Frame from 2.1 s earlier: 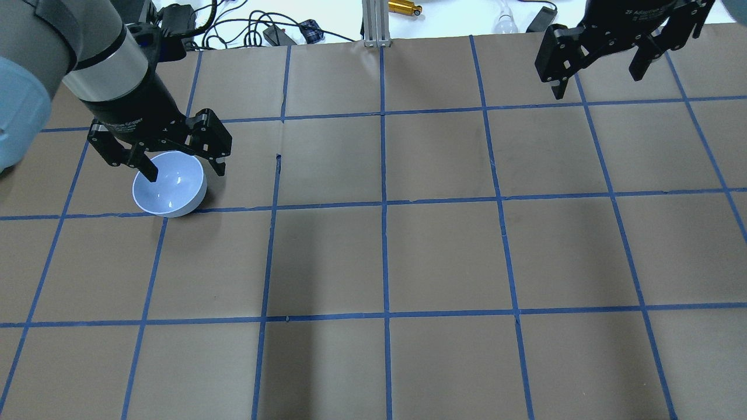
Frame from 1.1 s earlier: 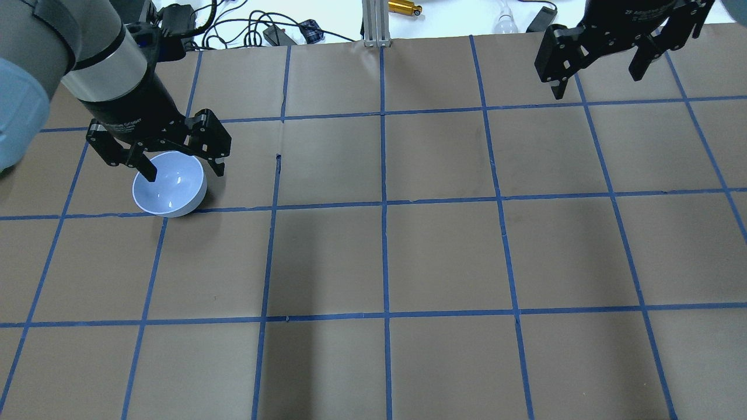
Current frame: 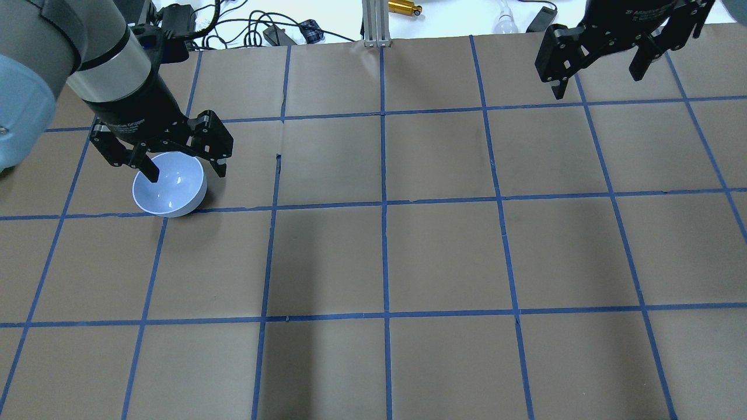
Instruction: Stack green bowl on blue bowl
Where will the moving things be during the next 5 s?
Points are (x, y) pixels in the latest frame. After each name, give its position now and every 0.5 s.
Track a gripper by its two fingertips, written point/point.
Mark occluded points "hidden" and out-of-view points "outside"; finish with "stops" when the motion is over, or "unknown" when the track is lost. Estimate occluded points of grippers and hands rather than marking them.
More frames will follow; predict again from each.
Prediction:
robot's left gripper: (159, 177)/(221, 172) (119, 162)/(176, 166) (47, 148)/(91, 163) outside/(21, 162) outside outside outside outside outside outside outside

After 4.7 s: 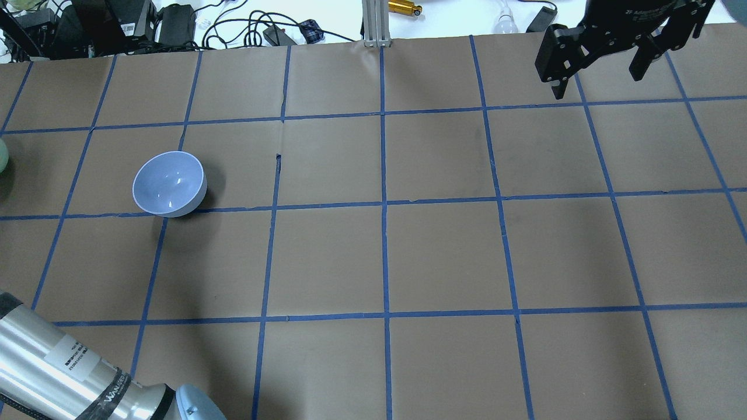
green bowl: (1, 155) (1, 152) (1, 150) (1, 149) (2, 141) (3, 120) (14, 101) (53, 100) (100, 117) (135, 140) (149, 157)
robot's left gripper: outside outside outside outside outside outside (7, 126)/(8, 128) (63, 119)/(64, 121) (136, 135)/(138, 137) (163, 165)/(165, 166) (172, 178)/(174, 179)

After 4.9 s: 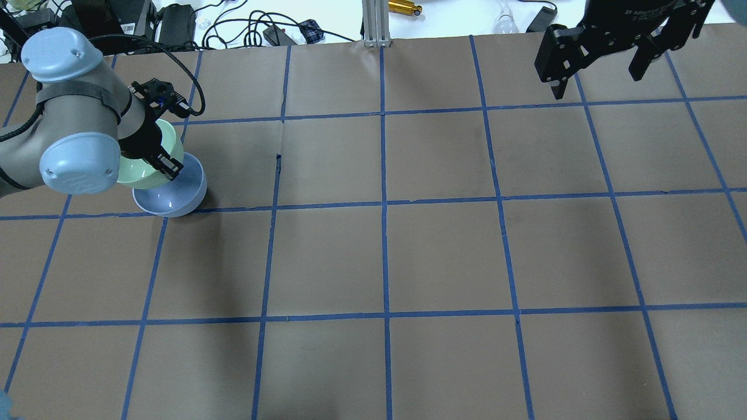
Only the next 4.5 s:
green bowl: (147, 155) (153, 164) (159, 173) (165, 181) stops
robot's left gripper: (171, 176)/(173, 177) (175, 185)/(177, 186) (177, 190)/(184, 194) (165, 177)/(194, 195) (166, 156)/(210, 166) (177, 133)/(229, 134) (194, 131)/(252, 129) (185, 136)/(243, 132) (177, 137)/(236, 133) (176, 136)/(235, 131)

